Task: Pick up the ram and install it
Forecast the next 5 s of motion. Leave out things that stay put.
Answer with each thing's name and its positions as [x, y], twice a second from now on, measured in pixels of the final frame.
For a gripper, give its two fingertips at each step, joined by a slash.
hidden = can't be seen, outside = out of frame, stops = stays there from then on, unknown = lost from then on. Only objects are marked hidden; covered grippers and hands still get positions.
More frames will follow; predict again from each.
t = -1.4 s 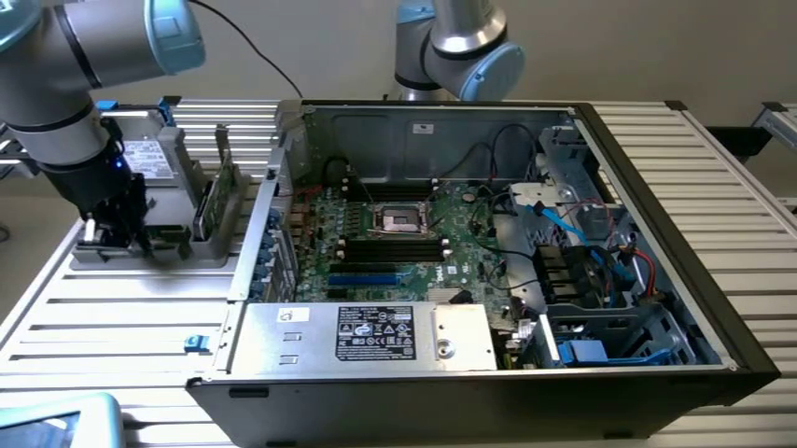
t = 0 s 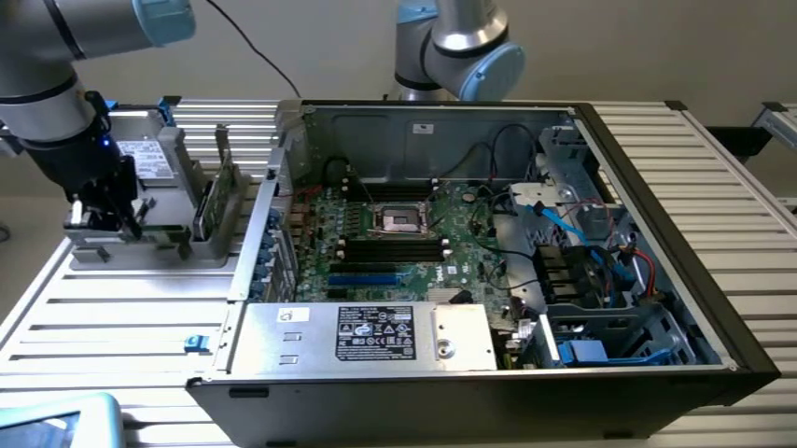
green RAM stick: [117, 238] [109, 226] [101, 214] [96, 203] [92, 192] [89, 179] [93, 167] [102, 155] [118, 149] [134, 142] [150, 136]
gripper: [133, 236]/[132, 238] [126, 225]/[125, 227] [118, 213]/[117, 215] [111, 201]/[110, 203] [109, 189]/[108, 191] [108, 177]/[107, 179] [113, 164]/[112, 166] [120, 152]/[119, 154] [130, 141]/[129, 143] [147, 133]/[146, 135] [168, 130]/[167, 132]

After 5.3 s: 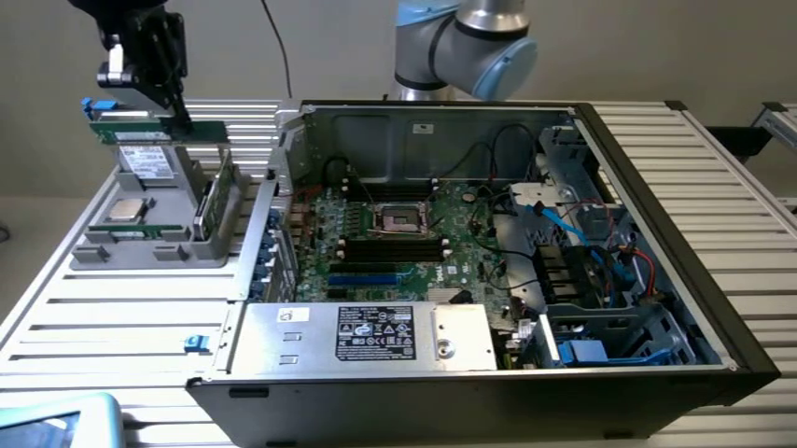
green RAM stick: [159, 132] [181, 131] [203, 130] [225, 129] [247, 130] [270, 131] [293, 131] [313, 132] [327, 129] [340, 128] [352, 127]
gripper: [181, 129]/[180, 131] [203, 128]/[202, 130] [226, 127]/[225, 129] [248, 127]/[247, 129] [270, 127]/[270, 129] [292, 128]/[292, 130] [315, 129]/[315, 131] [333, 128]/[333, 130] [347, 125]/[347, 127] [361, 125]/[361, 127] [371, 124]/[372, 126]

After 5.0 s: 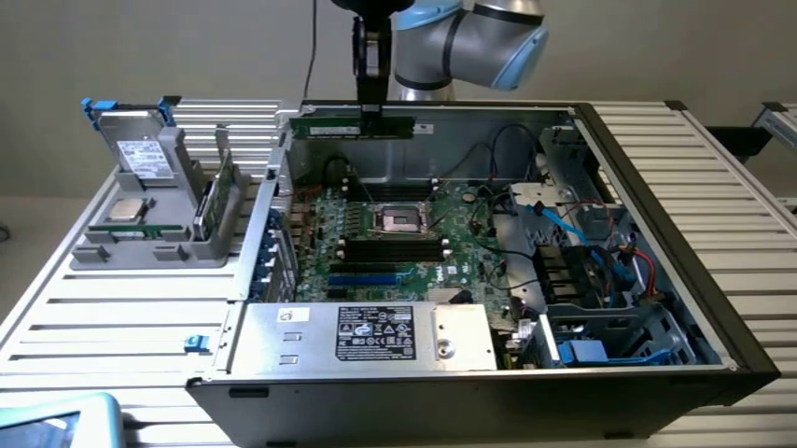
green RAM stick: [352, 127] [360, 126] [367, 126] [373, 125] [378, 124] [379, 123] [379, 124] [379, 124] [379, 127] [380, 132] [381, 138]
gripper: [371, 124]/[372, 126] [378, 124]/[378, 126] [385, 123]/[385, 124] [393, 121]/[393, 123] [398, 120]/[398, 121] [398, 120]/[398, 121] [398, 120]/[398, 121] [398, 120]/[398, 122] [398, 123]/[398, 125] [399, 128]/[399, 130] [399, 135]/[400, 136]

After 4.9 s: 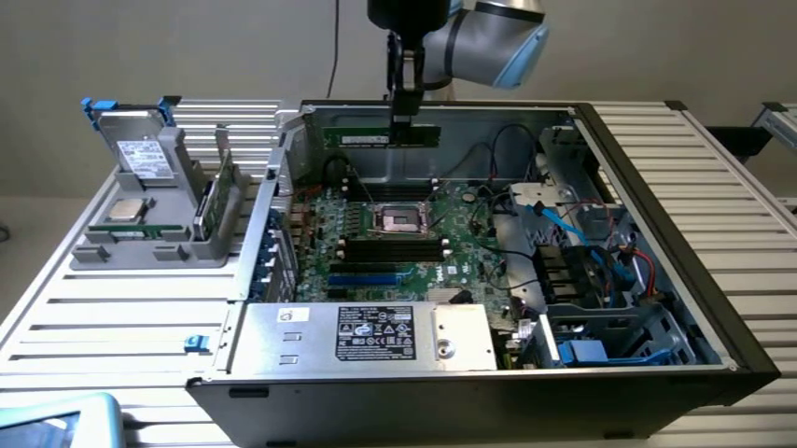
green RAM stick: [381, 137] [381, 140] [381, 144] [382, 148] [382, 153] [382, 157] [383, 162] [383, 166] [383, 171] [384, 175] [386, 180]
gripper: [399, 134]/[400, 135] [400, 137]/[400, 139] [400, 139]/[400, 141] [400, 141]/[400, 143] [400, 148]/[400, 149] [400, 154]/[400, 155] [400, 157]/[400, 159] [400, 162]/[400, 164] [400, 167]/[400, 169] [402, 171]/[402, 173] [404, 177]/[404, 178]

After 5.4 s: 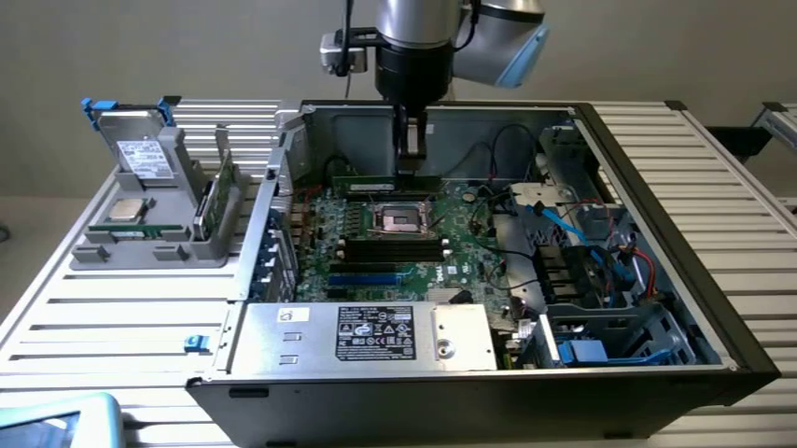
green RAM stick: [386, 185] [387, 193] [387, 200] [388, 206] [390, 212] [391, 219] [392, 223] [392, 228] stops
gripper: [404, 182]/[404, 183] [403, 190]/[404, 192] [405, 197]/[405, 199] [405, 202]/[405, 204] [405, 209]/[405, 211] [407, 216]/[407, 218] [407, 221]/[407, 223] [408, 223]/[408, 225] stops

